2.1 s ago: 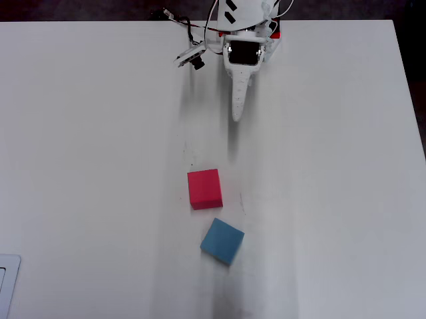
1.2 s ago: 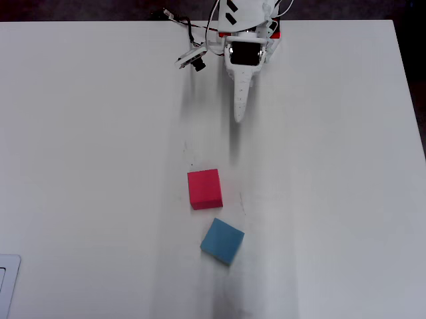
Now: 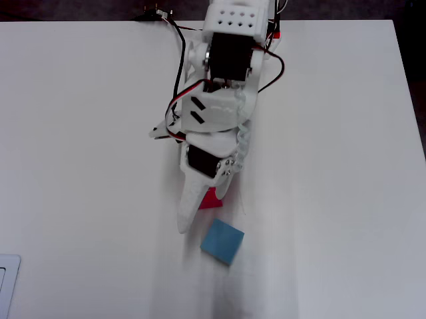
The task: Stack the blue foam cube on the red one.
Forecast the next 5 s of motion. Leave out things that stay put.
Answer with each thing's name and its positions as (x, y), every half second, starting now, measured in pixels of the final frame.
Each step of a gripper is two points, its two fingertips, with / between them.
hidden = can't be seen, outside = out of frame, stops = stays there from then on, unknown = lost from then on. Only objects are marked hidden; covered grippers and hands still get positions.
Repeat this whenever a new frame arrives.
blue foam cube: (222, 241) (222, 242) (222, 243) (222, 232) (223, 204) (223, 176) (216, 173) (206, 176) (199, 178) (197, 177) (195, 175)
white robot gripper: (182, 232)/(220, 198) (191, 244)/(226, 213) (200, 255)/(232, 229) (206, 250)/(236, 226) (205, 218)/(236, 197) (205, 187)/(237, 167) (197, 184)/(228, 164) (188, 188)/(218, 167) (181, 187)/(210, 167) (186, 170)/(215, 151) (191, 154)/(220, 135)

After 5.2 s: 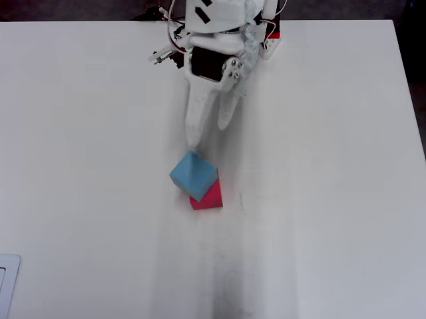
white robot gripper: (193, 147)/(222, 128) (202, 139)/(223, 125) (212, 130)/(223, 122) (221, 122)/(223, 118) stops

